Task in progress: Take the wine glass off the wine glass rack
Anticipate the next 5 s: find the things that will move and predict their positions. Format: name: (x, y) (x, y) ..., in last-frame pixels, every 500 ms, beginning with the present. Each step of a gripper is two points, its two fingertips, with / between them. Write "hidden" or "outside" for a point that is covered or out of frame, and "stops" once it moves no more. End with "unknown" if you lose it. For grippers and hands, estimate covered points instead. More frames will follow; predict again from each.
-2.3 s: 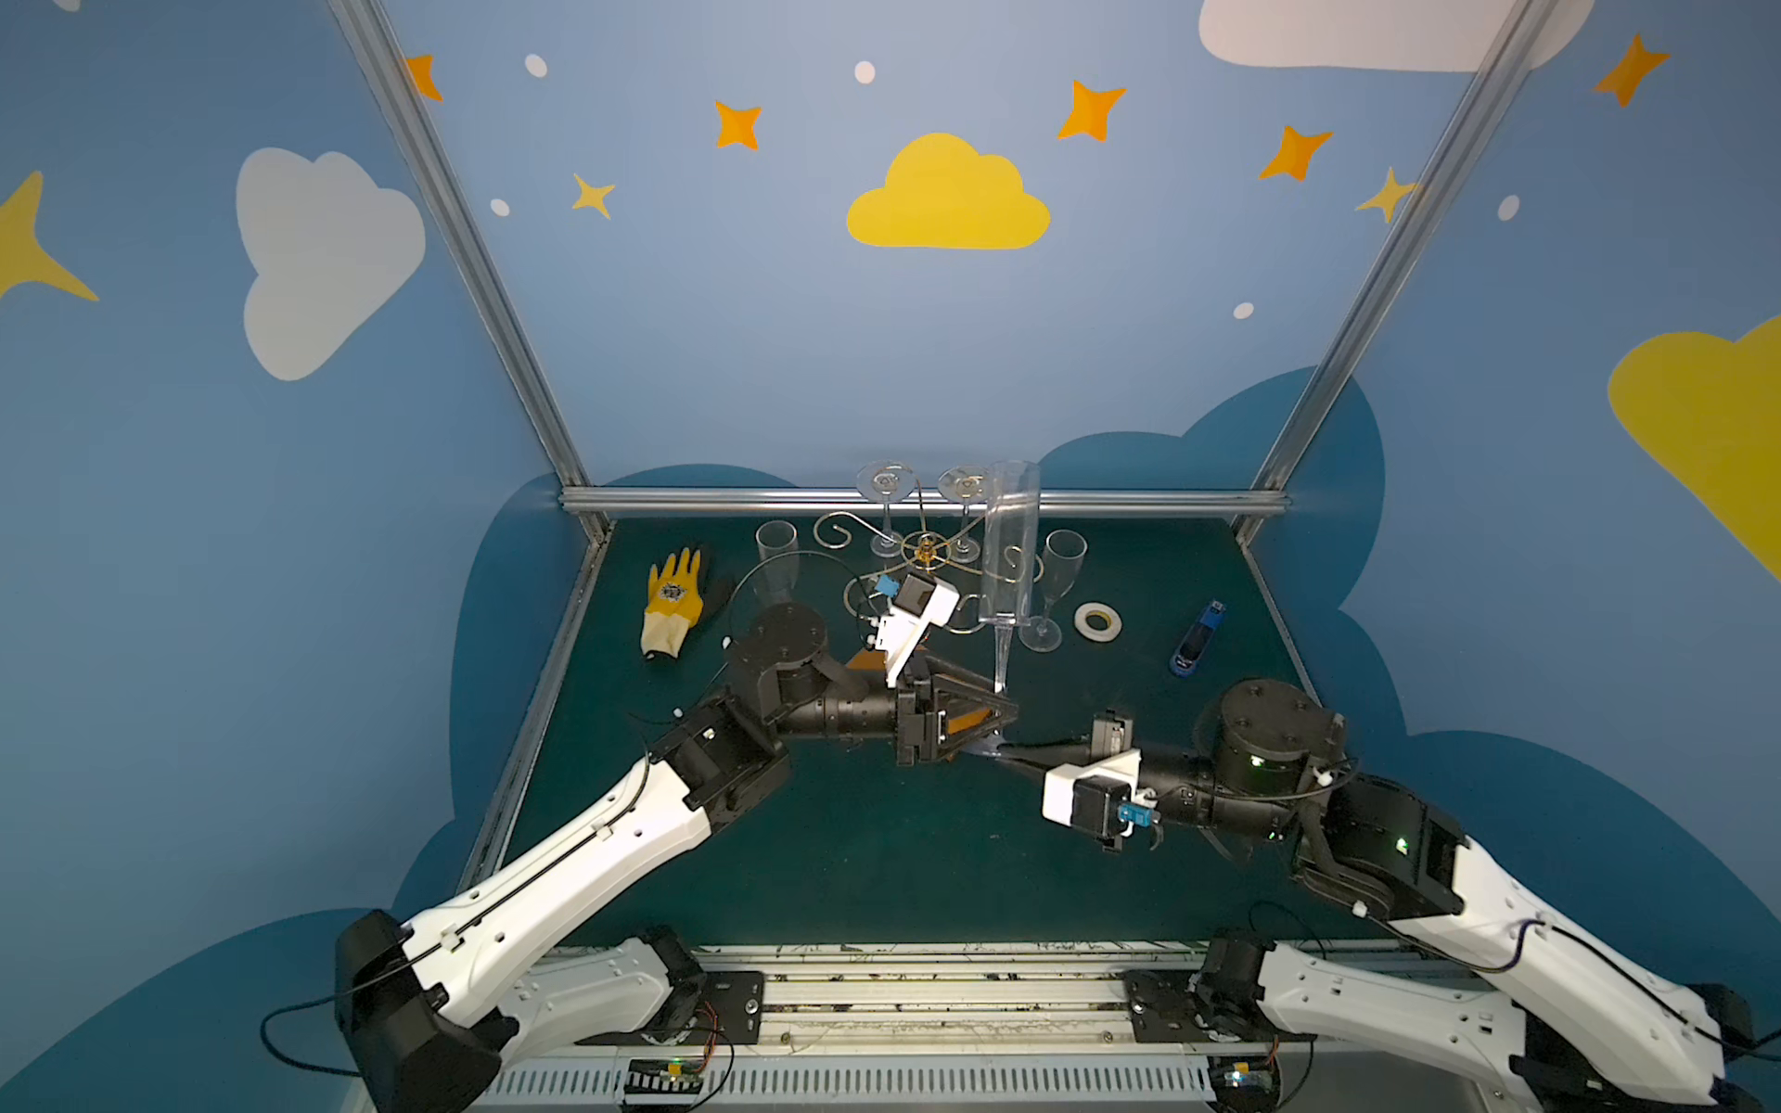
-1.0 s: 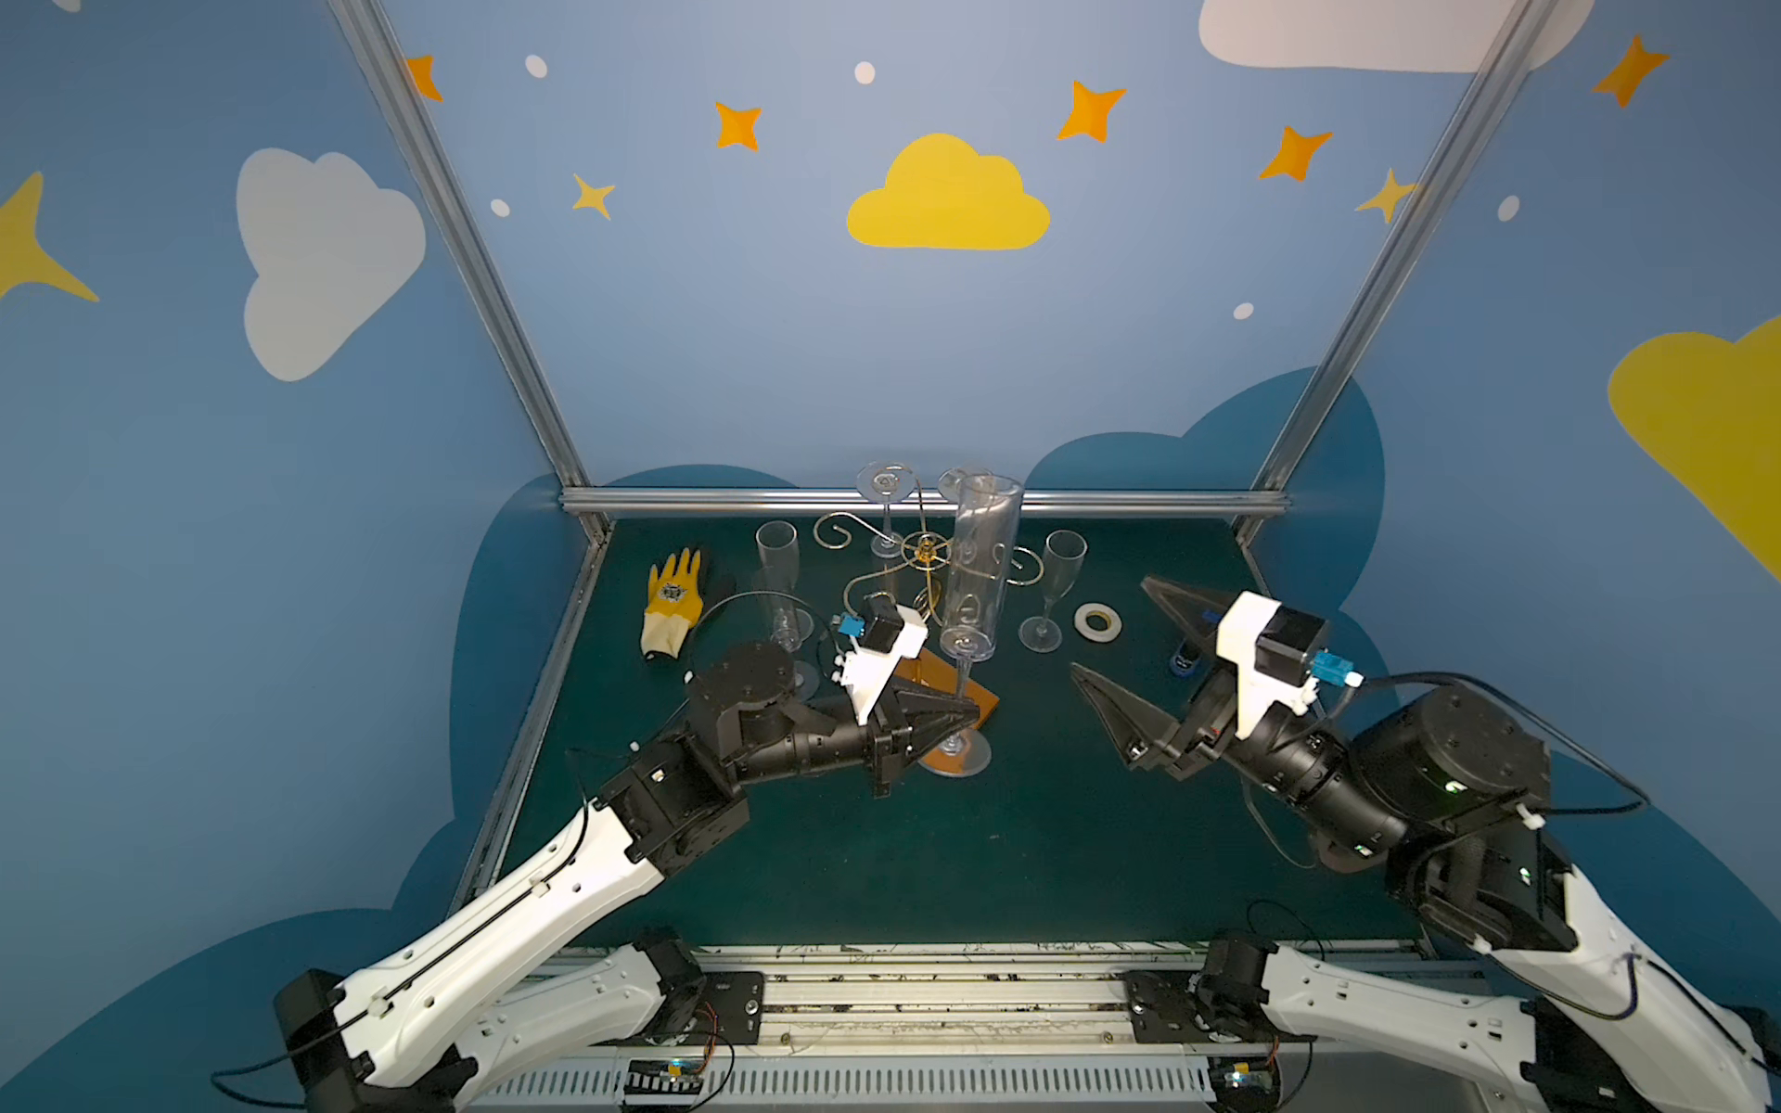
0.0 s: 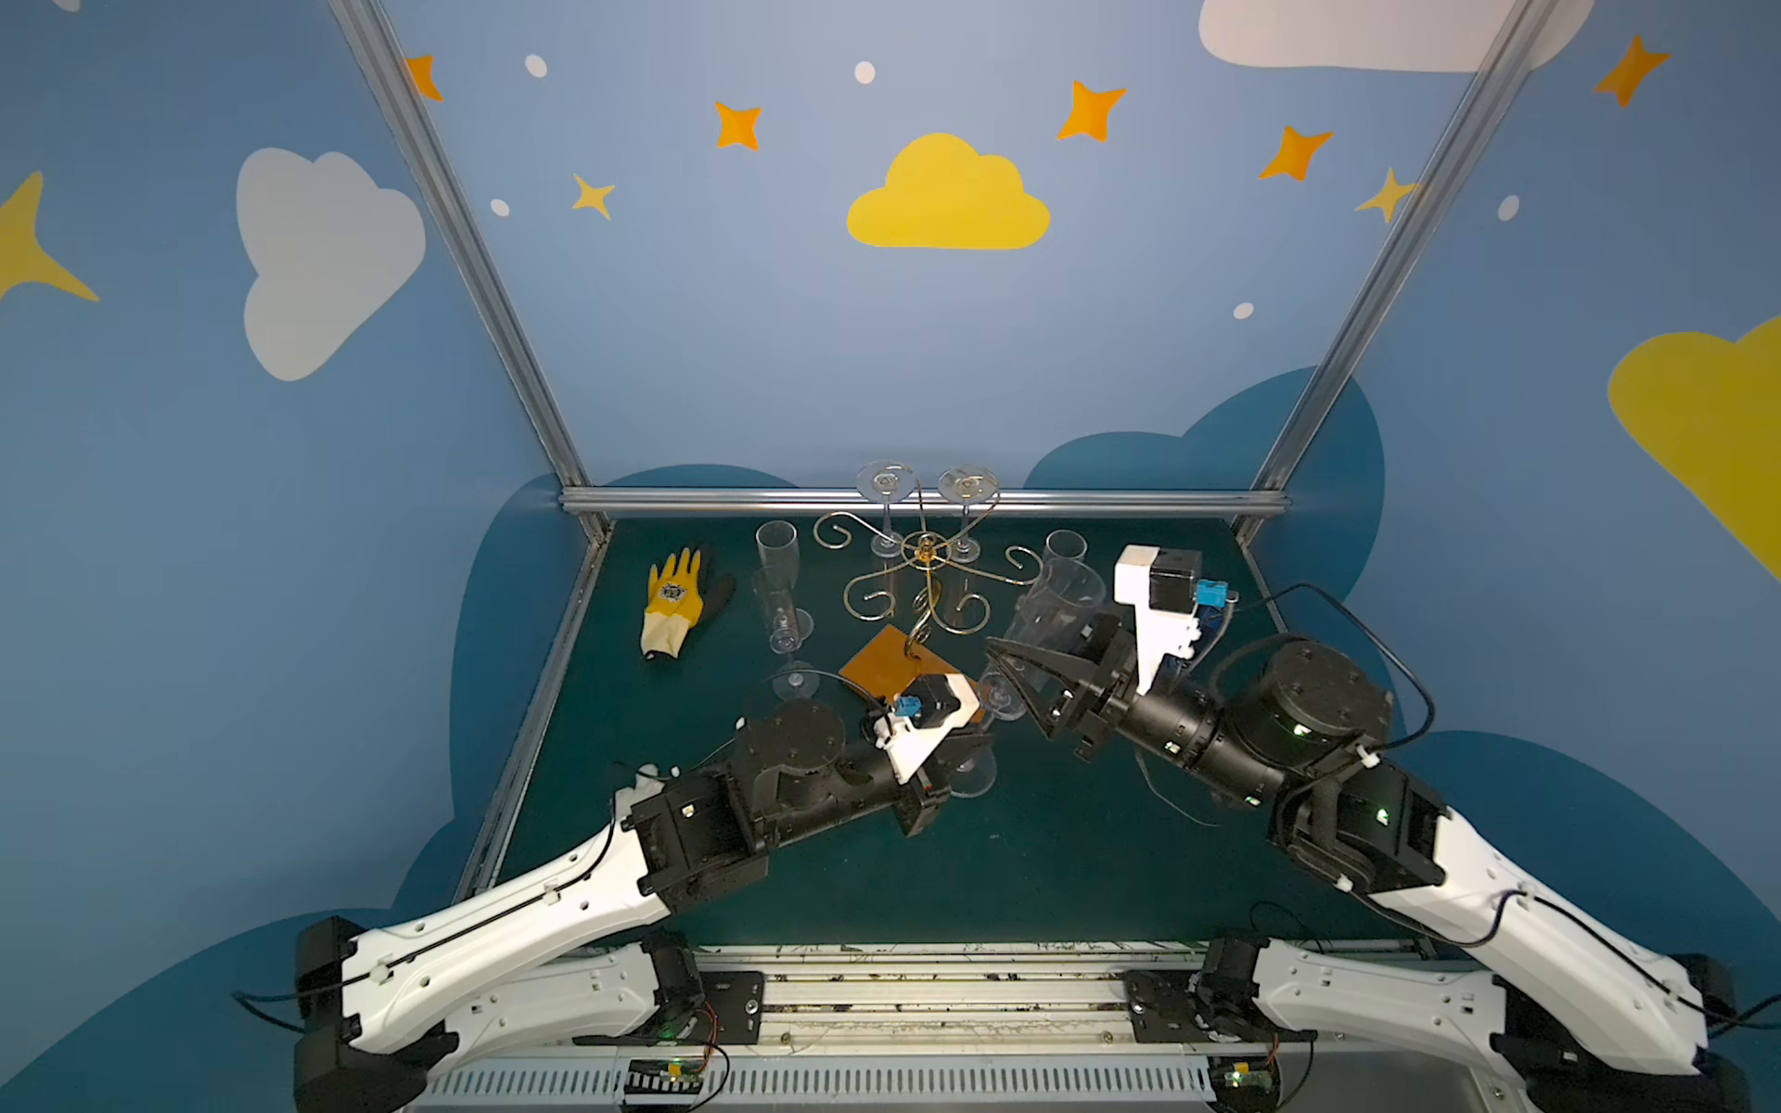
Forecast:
clear champagne flute: (1024, 662) (1030, 671) (1035, 684) (1046, 677) (1058, 670) (1069, 662) (1064, 637) stops
left gripper: (991, 718)/(993, 732) (969, 716)/(989, 737) (932, 712)/(982, 746) (879, 713)/(930, 737) (827, 714)/(879, 729) (774, 715)/(827, 721) (793, 696)/(846, 707) (804, 688)/(857, 700) stops
right gripper: (991, 640)/(996, 659) (989, 648)/(993, 661) (991, 662)/(993, 673) (1011, 647)/(1008, 659) (1032, 633)/(1023, 644) (1052, 618)/(1038, 629) (1056, 595)/(1039, 608) (1055, 595)/(1035, 608) (1059, 593)/(1032, 610) (1072, 590)/(1031, 615) (1097, 595)/(1049, 619)

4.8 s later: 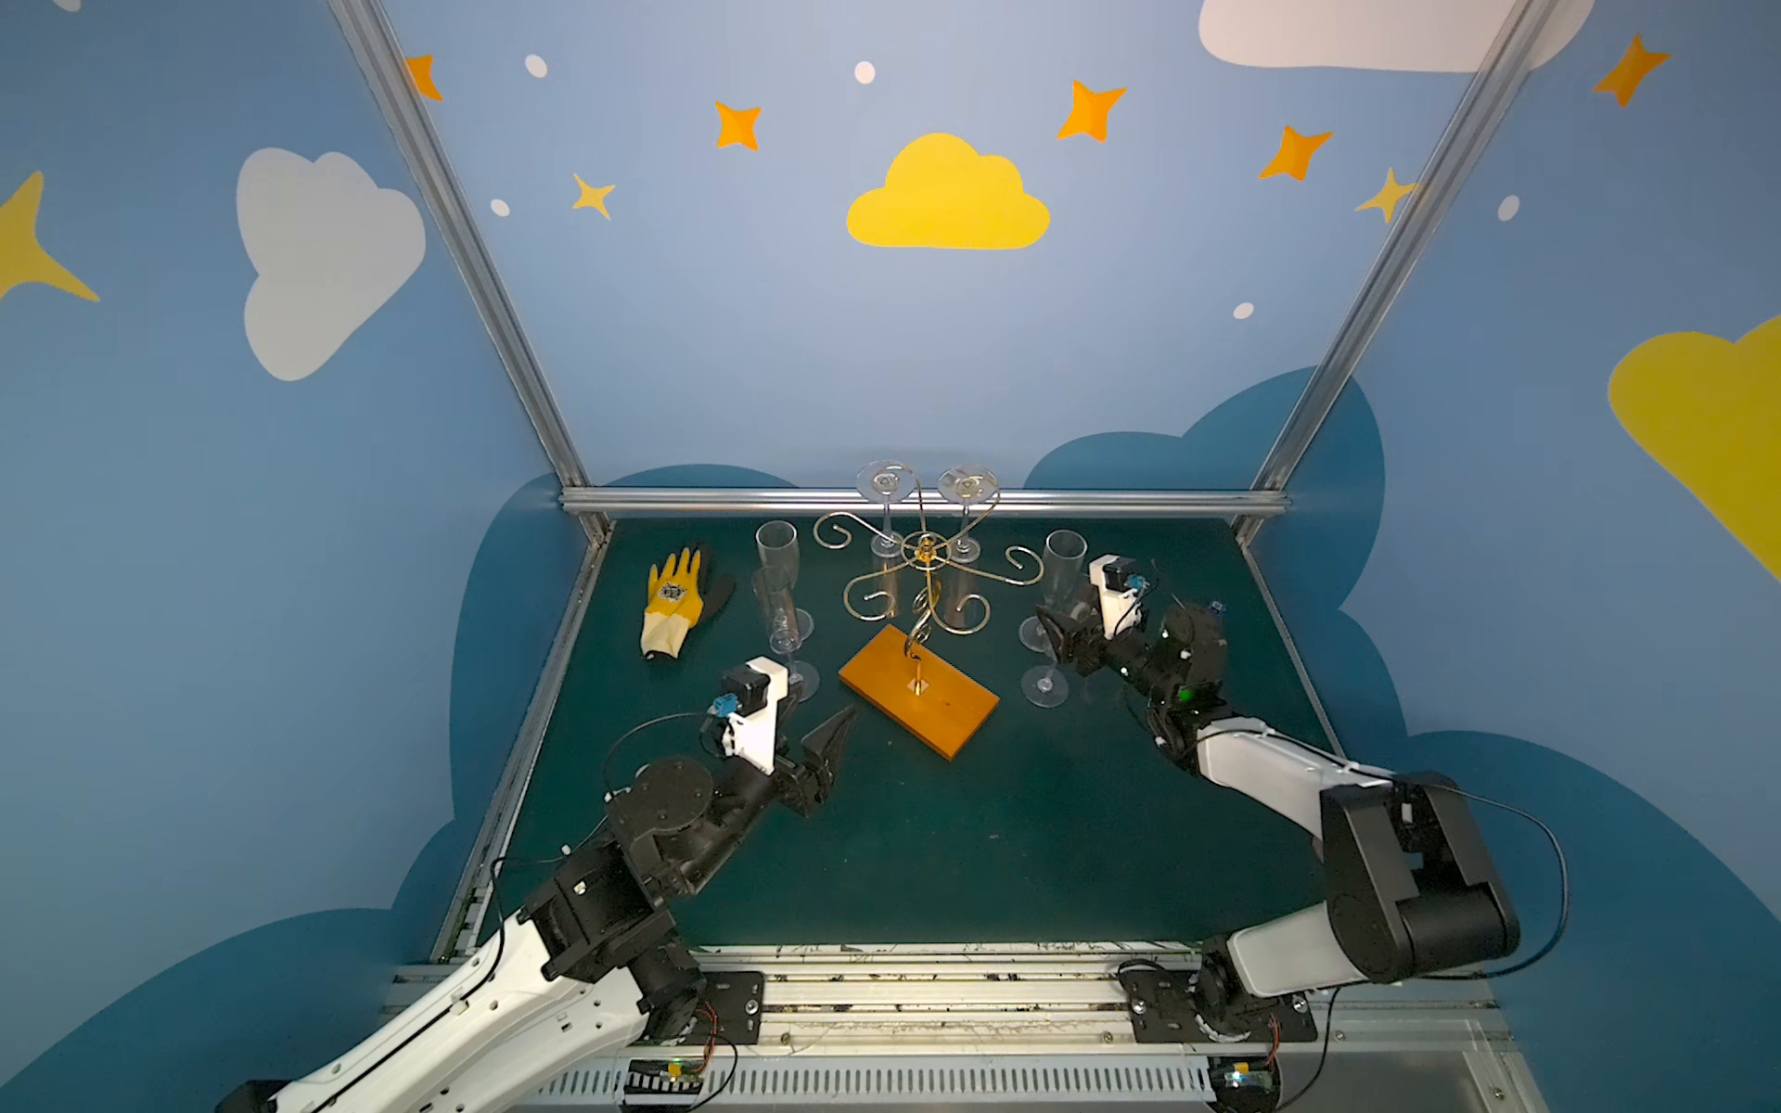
clear champagne flute: (890, 548) (890, 548) (890, 548) (890, 548) (890, 548) (890, 548) (881, 540) (856, 519) (856, 517) (870, 513) (887, 510)
left gripper: (799, 696)/(854, 707) (812, 682)/(874, 693) (821, 559)/(854, 565) (857, 442)/(863, 454) (879, 465)/(885, 476) (881, 472)/(883, 480) (878, 475)/(878, 481) (874, 473)/(874, 479) (876, 469)/(876, 474) (877, 454)/(877, 460) (888, 447)/(888, 453)
right gripper: (1082, 590)/(1038, 615) (1119, 604)/(1066, 626) (1163, 646)/(1108, 662) (1166, 684)/(1116, 698) (1163, 712)/(1116, 732) (1164, 715)/(1117, 736) (1170, 720)/(1121, 740) (1178, 725)/(1126, 747) stops

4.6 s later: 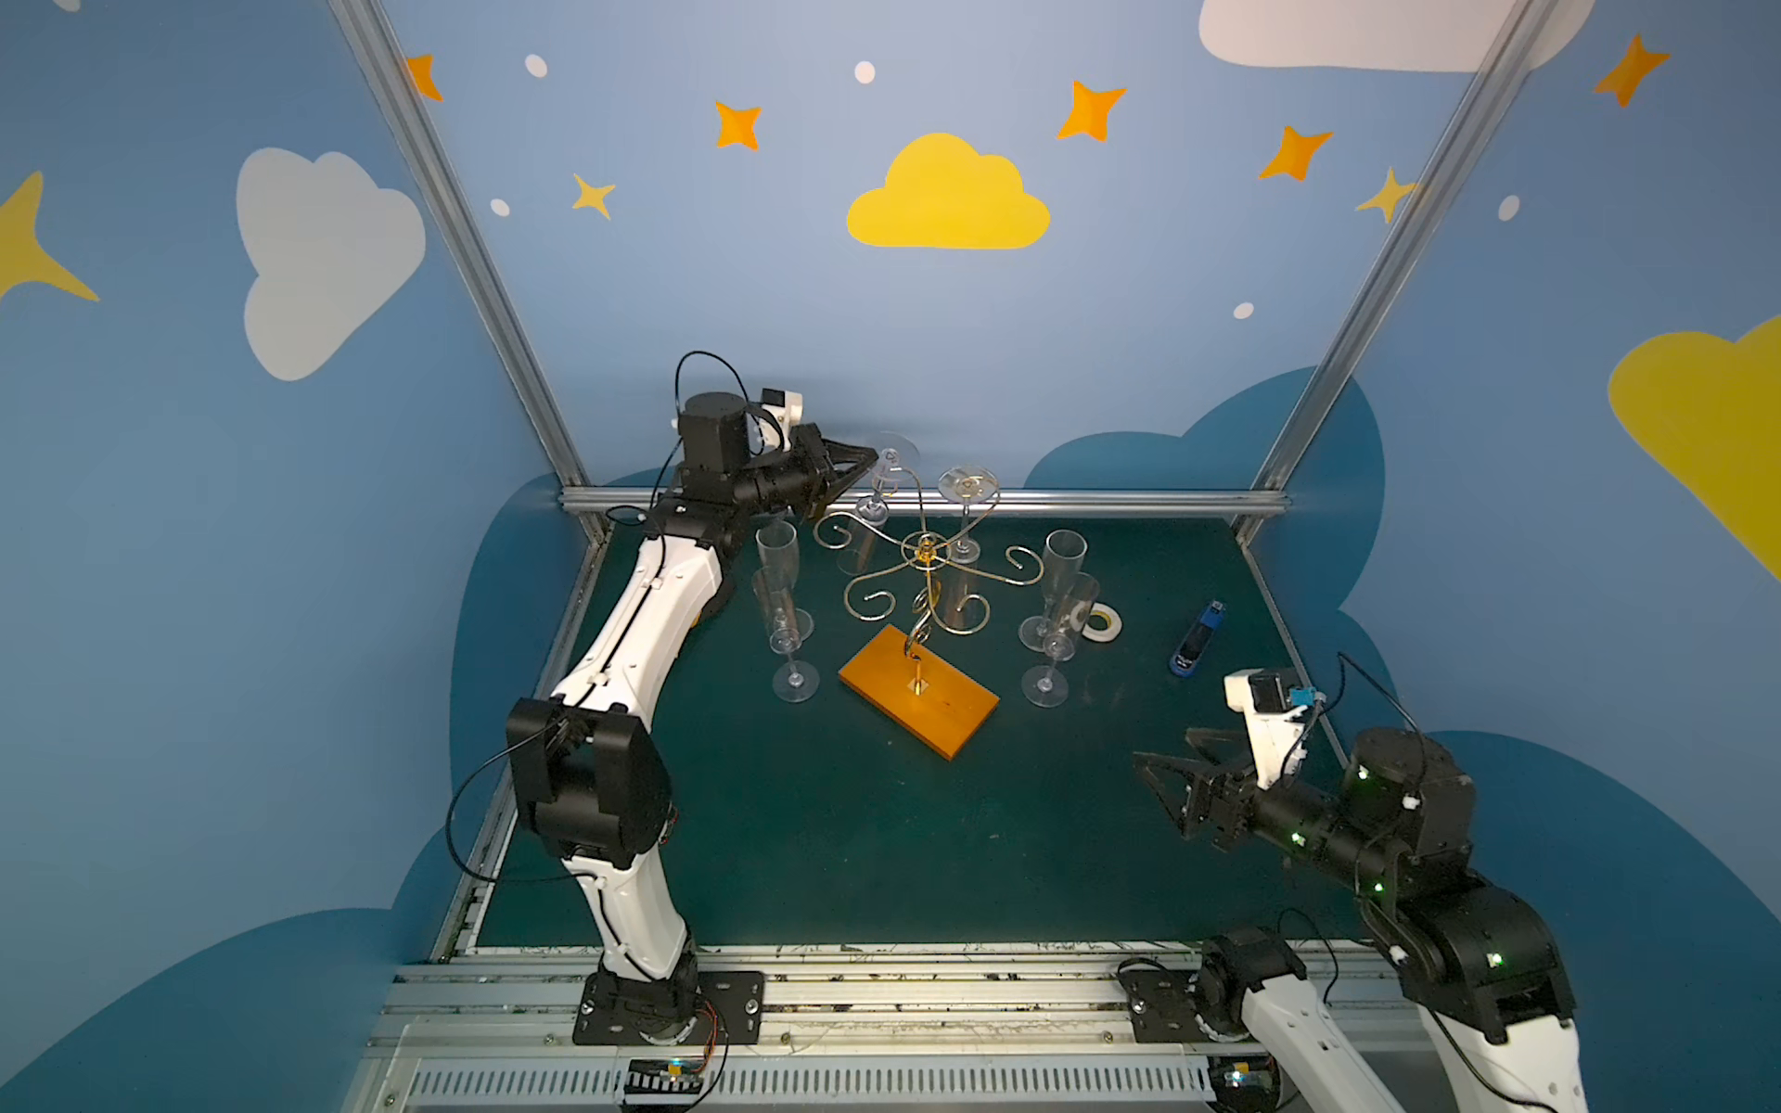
clear champagne flute: (874, 512) (890, 510) (899, 513) (902, 518) (882, 515) (844, 495) (828, 449) (838, 456) (946, 501) (1027, 529) (1044, 542)
left gripper: (877, 451)/(877, 456) (891, 446)/(891, 452) (900, 451)/(900, 456) (904, 457)/(904, 463) (883, 460)/(883, 466) (852, 445)/(852, 451) (848, 433)/(848, 439) (888, 537)/(888, 545) (963, 657)/(966, 665) (1013, 679)/(1016, 687) (1028, 690)/(1032, 698)
right gripper: (1188, 729)/(1133, 754) (1188, 731)/(1133, 754) (1188, 733)/(1131, 755) (1189, 736)/(1131, 758) (1193, 738)/(1137, 761) (1200, 728)/(1145, 754) (1201, 691)/(1148, 719) (1183, 582)/(1141, 615) (1105, 562)/(1074, 593) (1049, 612)/(1021, 648) (1029, 635)/(1011, 654)

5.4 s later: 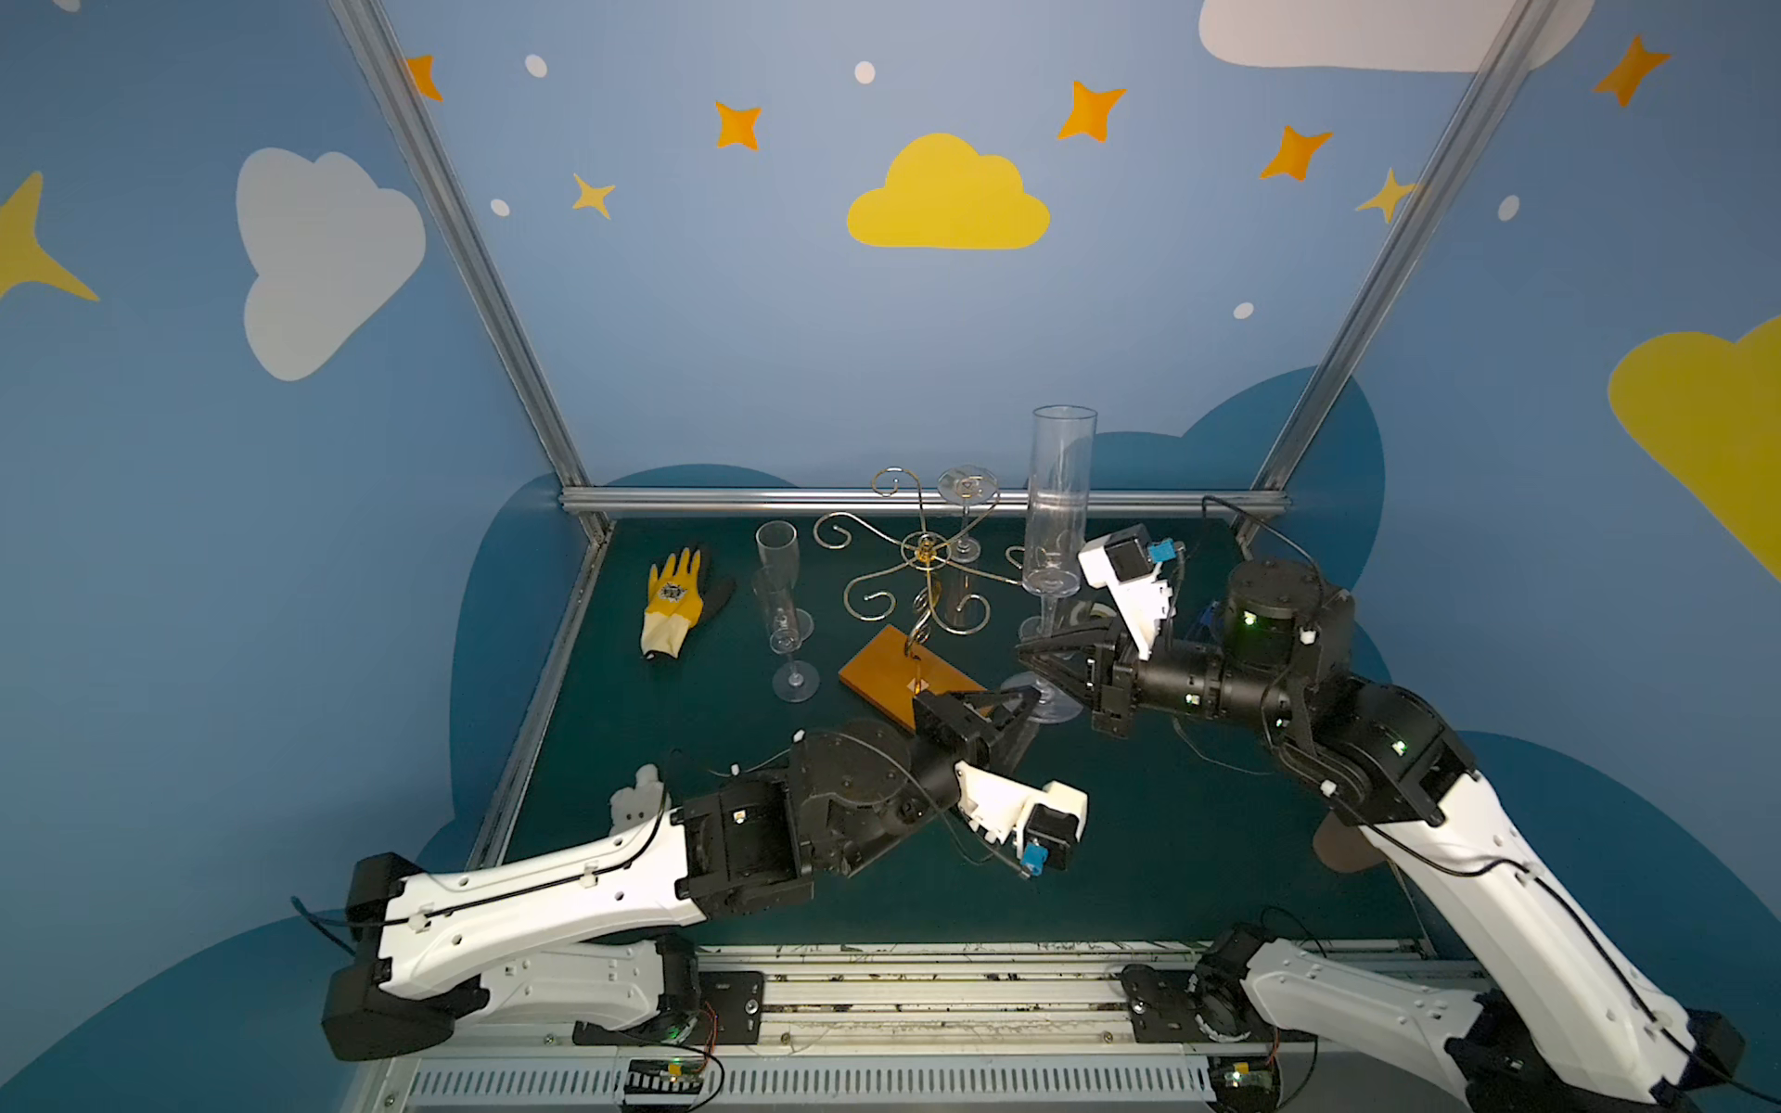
clear champagne flute: (1055, 551) (1071, 590) (1046, 643) (985, 693) (963, 701) (960, 715) (838, 740) (776, 723) (769, 699) (786, 683) (788, 684)
left gripper: (1032, 687)/(1041, 696) (932, 629)/(1007, 721) (963, 595)/(1002, 682) (996, 654)/(1019, 673) (1010, 654)/(1013, 665) (1005, 659)/(1007, 671) (849, 687)/(879, 693) (760, 682)/(799, 679) (753, 654)/(792, 657) (772, 641)/(811, 644) (772, 642)/(814, 646)
right gripper: (1016, 648)/(1016, 657) (1030, 671)/(1030, 679) (1010, 718)/(1010, 726) (957, 754)/(957, 762) (941, 762)/(941, 771) (971, 737)/(935, 796) (1071, 684)/(1021, 760) (1094, 684)/(1041, 754) (1123, 664)/(1056, 721) (1146, 657)/(1072, 706) (1150, 657)/(1075, 705)

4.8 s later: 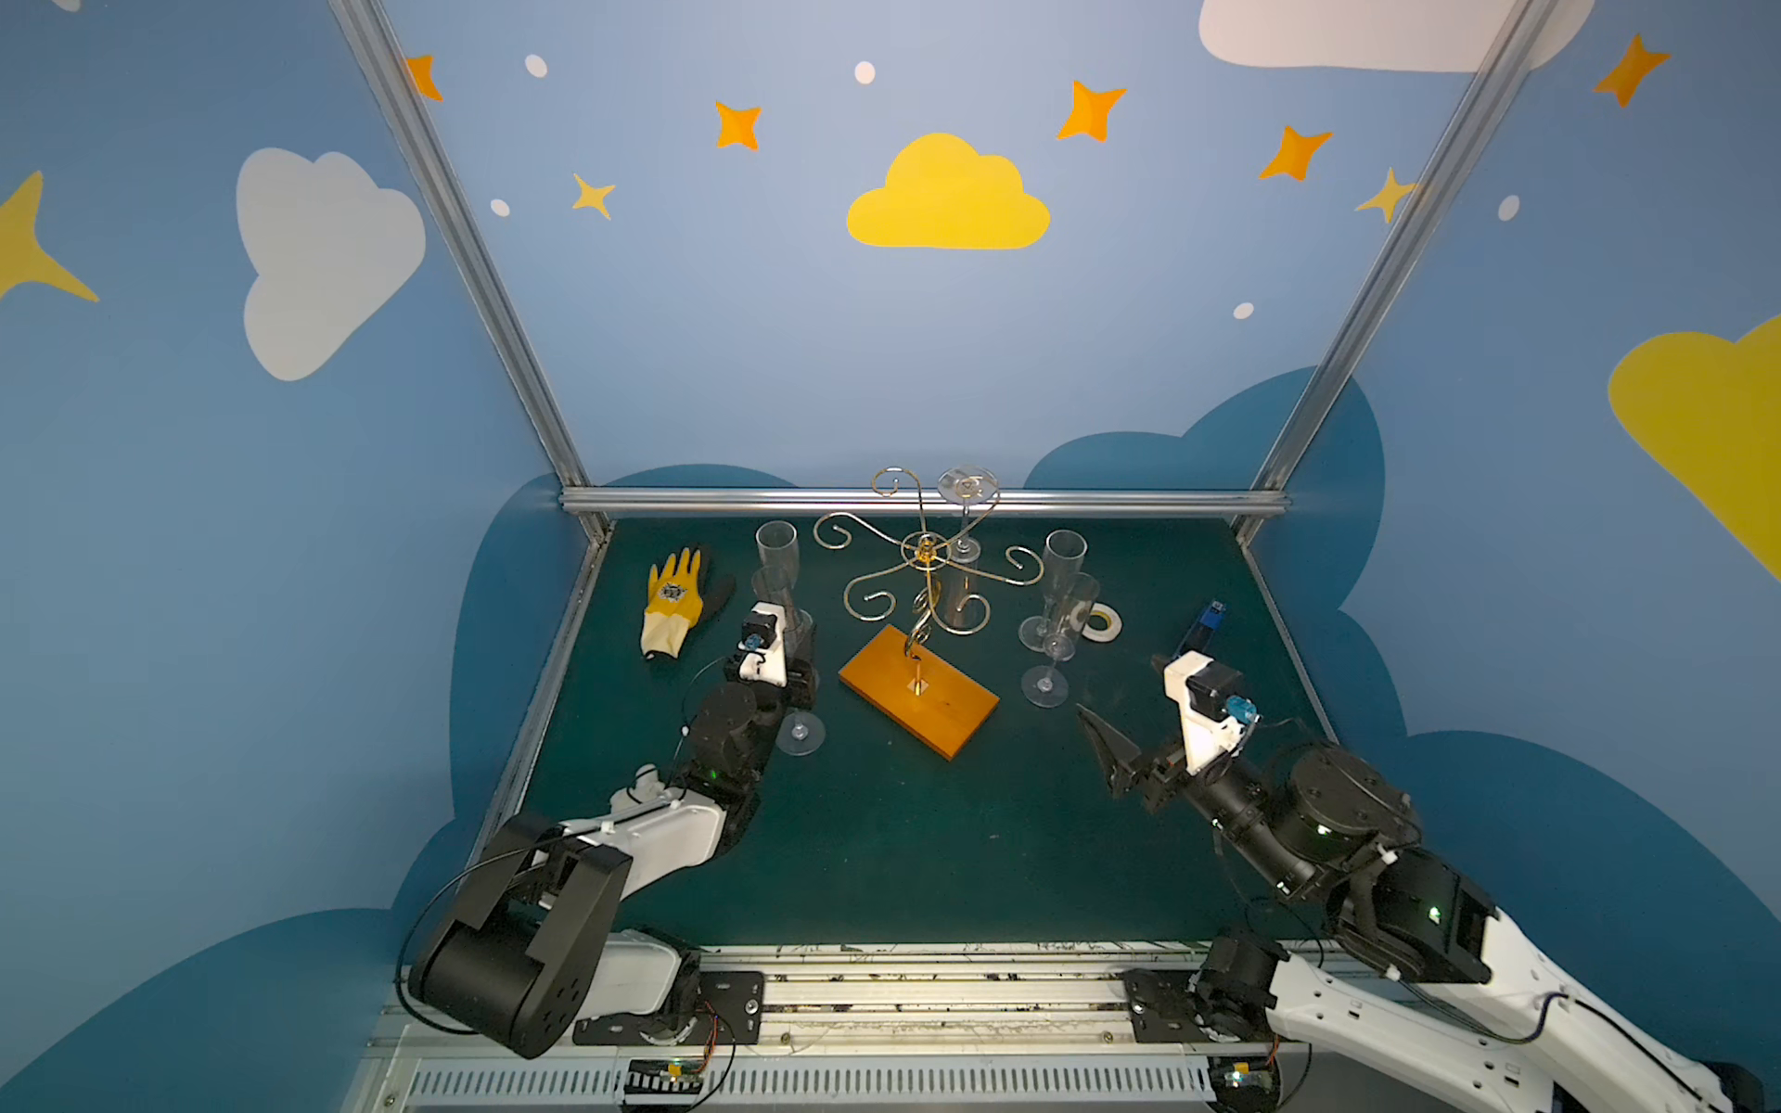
left gripper: (774, 643)/(812, 646) (770, 641)/(816, 647) (758, 642)/(818, 652) (733, 650)/(800, 661) (701, 672)/(773, 678) (724, 710)/(792, 713) (734, 733)/(796, 731) (735, 742)/(794, 738) (734, 750)/(792, 745) stops
right gripper: (1149, 657)/(1074, 704) (1153, 658)/(1078, 706) (1161, 661)/(1084, 709) (1167, 649)/(1091, 688) (1091, 526)/(1057, 531) (1015, 463)/(1008, 471) (979, 459)/(976, 470) (971, 459)/(970, 467) (966, 459)/(966, 465) (968, 452)/(968, 458) (971, 442)/(971, 447)

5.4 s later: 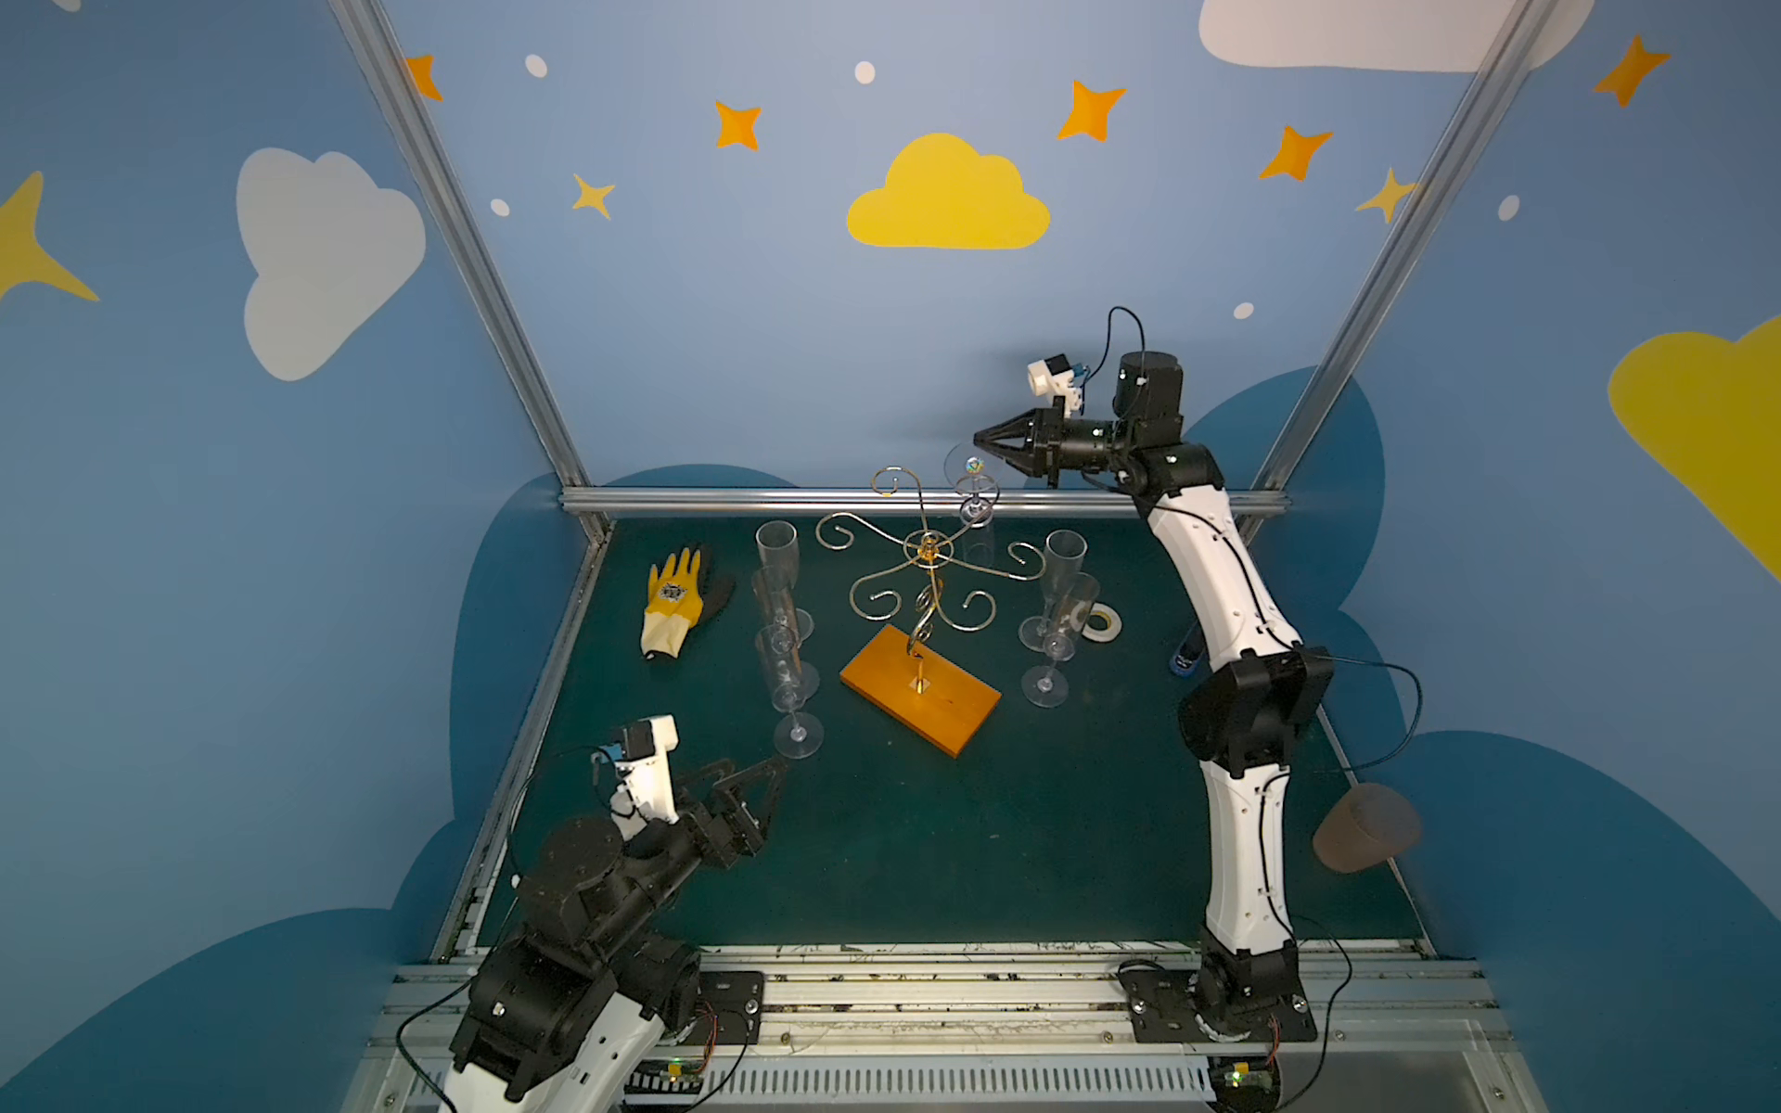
clear champagne flute: (974, 512) (979, 510) (968, 523) (941, 513) (957, 470) (988, 420) (1045, 406) (1066, 493) (1026, 593) (996, 638) (993, 640)
left gripper: (726, 760)/(785, 757) (720, 764)/(780, 762) (717, 769)/(773, 769) (711, 775)/(769, 777) (712, 773)/(769, 774) (715, 768)/(771, 768) (754, 727)/(807, 725) (822, 677)/(852, 689) (908, 689)/(920, 702) (982, 718)/(988, 733) (1002, 729)/(1002, 737)
right gripper: (974, 434)/(974, 440) (979, 434)/(979, 440) (967, 452)/(967, 458) (936, 438)/(936, 443) (949, 408)/(949, 414) (977, 376)/(977, 384) (997, 454)/(997, 463) (989, 606)/(989, 613) (979, 726)/(979, 731) (967, 784)/(967, 789) (963, 790)/(963, 796)

